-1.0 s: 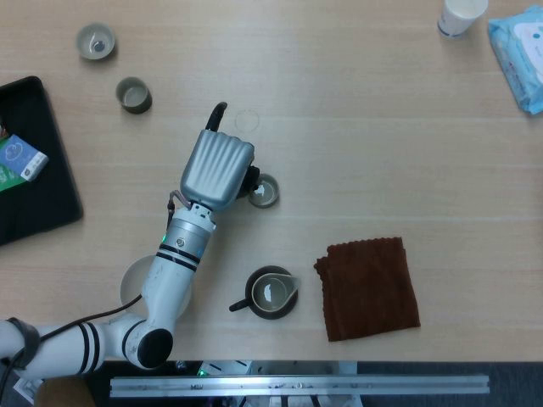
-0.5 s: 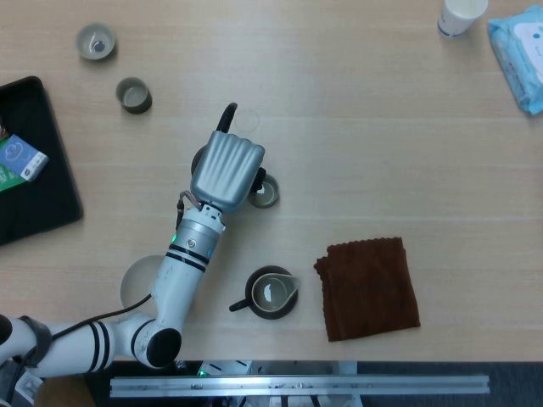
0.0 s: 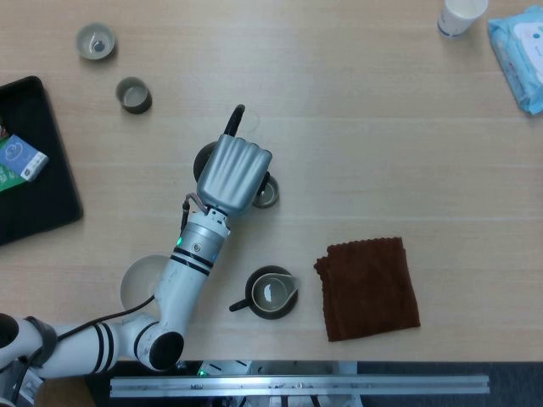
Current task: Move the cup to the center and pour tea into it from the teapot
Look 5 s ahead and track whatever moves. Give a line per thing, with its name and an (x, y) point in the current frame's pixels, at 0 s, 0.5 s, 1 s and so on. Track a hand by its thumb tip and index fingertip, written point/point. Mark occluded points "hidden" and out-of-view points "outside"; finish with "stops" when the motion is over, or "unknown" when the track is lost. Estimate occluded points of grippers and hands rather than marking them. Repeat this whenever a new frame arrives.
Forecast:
black teapot: (225, 165) (226, 162) (223, 159) (220, 156) (216, 153) (220, 159) (215, 161) (174, 166) (158, 171) stops
silver five-fingered robot hand: (267, 175)/(252, 169) (267, 177)/(255, 171) (265, 176)/(253, 170) (263, 174)/(251, 168) (260, 170)/(248, 165) (260, 166)/(246, 160) (248, 157)/(229, 151) (198, 158)/(179, 151) (181, 164)/(162, 157) (176, 165)/(159, 159) (174, 166)/(157, 158)

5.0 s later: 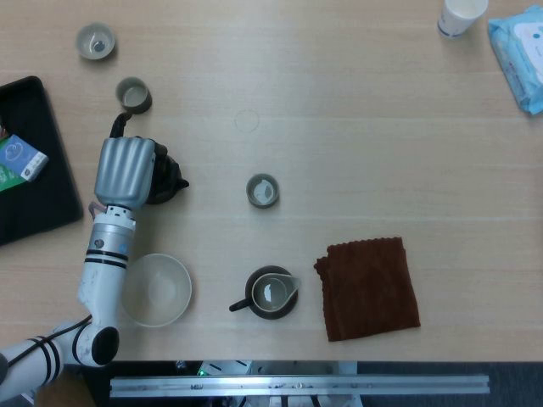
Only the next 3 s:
silver five-fingered robot hand: (174, 166)/(157, 158) (168, 166)/(154, 156) (174, 165)/(157, 155) (190, 170)/(177, 132) (122, 177)/(133, 131) (66, 207)/(66, 158) (40, 235)/(36, 182)

